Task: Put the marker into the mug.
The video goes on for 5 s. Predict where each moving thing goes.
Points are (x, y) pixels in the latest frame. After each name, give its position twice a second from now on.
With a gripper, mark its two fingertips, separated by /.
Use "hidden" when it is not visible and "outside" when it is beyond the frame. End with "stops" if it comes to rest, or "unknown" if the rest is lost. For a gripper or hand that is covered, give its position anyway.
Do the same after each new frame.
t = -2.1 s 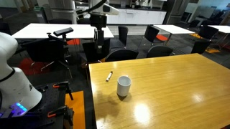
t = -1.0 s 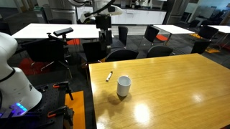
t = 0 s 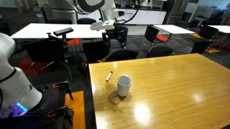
gripper: (123, 48)/(111, 48) (118, 53)/(106, 52) (117, 60)/(105, 59) (117, 62)/(106, 60) (118, 66)/(108, 65) (116, 70)/(106, 68) (115, 73)/(106, 70) (115, 74)/(106, 72) (113, 75)/(107, 73) (111, 75)/(109, 74) (112, 72)/(110, 72)

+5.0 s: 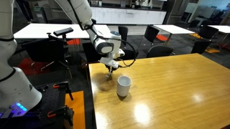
white marker with black cap: (110, 73) (111, 68) (113, 64) (113, 63) (109, 64) (106, 64) (104, 64) (104, 64) (104, 64) (106, 62) (110, 60)
gripper: (112, 72)/(110, 72) (114, 67)/(112, 66) (116, 63)/(114, 62) (117, 63)/(115, 62) (113, 65)/(110, 64) (110, 65)/(107, 65) (106, 66)/(103, 66) (108, 67)/(105, 66) (107, 67)/(105, 66) (107, 65)/(104, 65) (112, 64)/(109, 64)

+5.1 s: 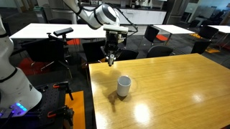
white marker with black cap: (111, 60) (117, 60) (119, 61) (120, 60) (122, 60) (123, 61) (124, 62) (126, 63) (125, 67) (125, 72) (124, 81)
gripper: (112, 64)/(109, 64) (117, 65)/(114, 64) (118, 65)/(115, 65) (120, 64)/(117, 64) (121, 65)/(118, 64) (120, 67)/(117, 67) (123, 68)/(120, 68) (126, 67)/(124, 67) (125, 72)/(122, 72) (125, 73)/(123, 73) (127, 73)/(124, 73)

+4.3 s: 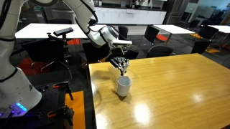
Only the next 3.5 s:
white marker with black cap: (125, 69) (125, 78) (124, 88) stops
gripper: (125, 73)/(123, 73) (126, 73)/(124, 73) (131, 71)/(122, 72) (131, 66)/(119, 67) (124, 58)/(111, 57) (121, 52)/(109, 52) (119, 54)/(111, 54) (116, 58)/(113, 59)

